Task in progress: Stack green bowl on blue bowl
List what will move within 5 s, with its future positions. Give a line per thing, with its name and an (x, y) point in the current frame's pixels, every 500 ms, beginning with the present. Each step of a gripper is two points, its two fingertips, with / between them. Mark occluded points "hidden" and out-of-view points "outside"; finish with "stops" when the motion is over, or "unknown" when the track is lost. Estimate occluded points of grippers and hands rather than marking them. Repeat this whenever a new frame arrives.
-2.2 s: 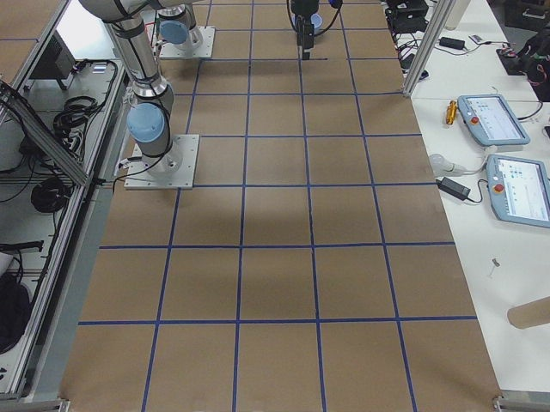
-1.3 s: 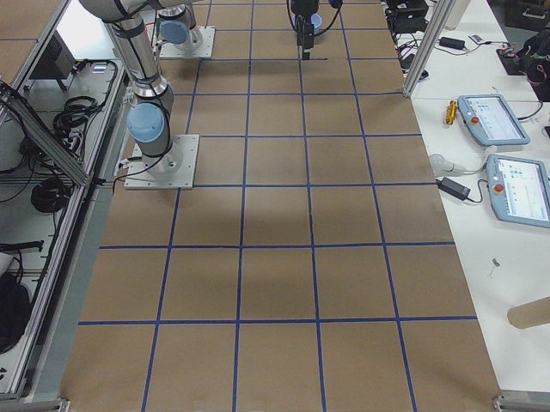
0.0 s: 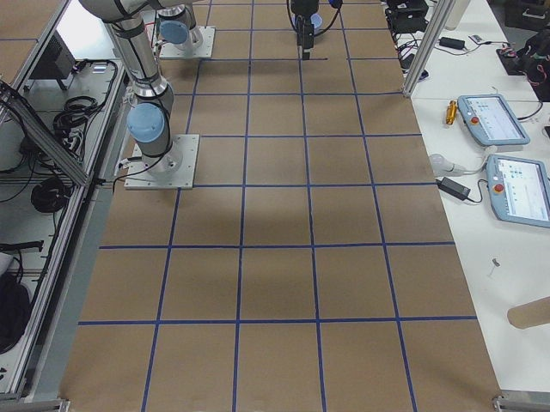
robot's left gripper: outside/(286, 4) outside/(289, 4) outside/(289, 3) outside outside outside outside outside outside outside outside

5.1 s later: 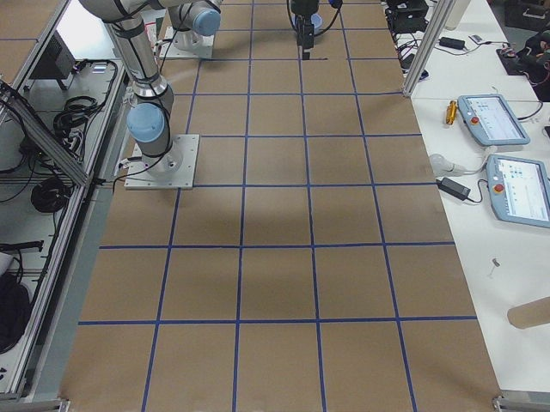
robot's left gripper: outside outside outside outside outside outside outside outside outside outside (312, 16)/(312, 16)

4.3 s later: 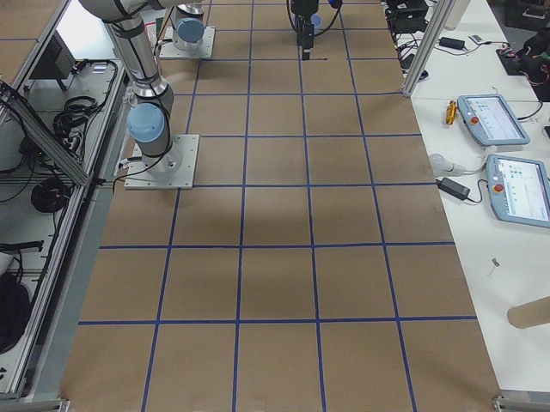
green bowl: hidden hidden (320, 7) (317, 8) (316, 12) (315, 16) stops
robot's left gripper: outside (316, 8)/(316, 9) (307, 23)/(307, 23) (304, 26)/(304, 26) (302, 26)/(302, 27) (306, 21)/(300, 26) (310, 4)/(304, 14) outside/(308, 9) outside outside outside

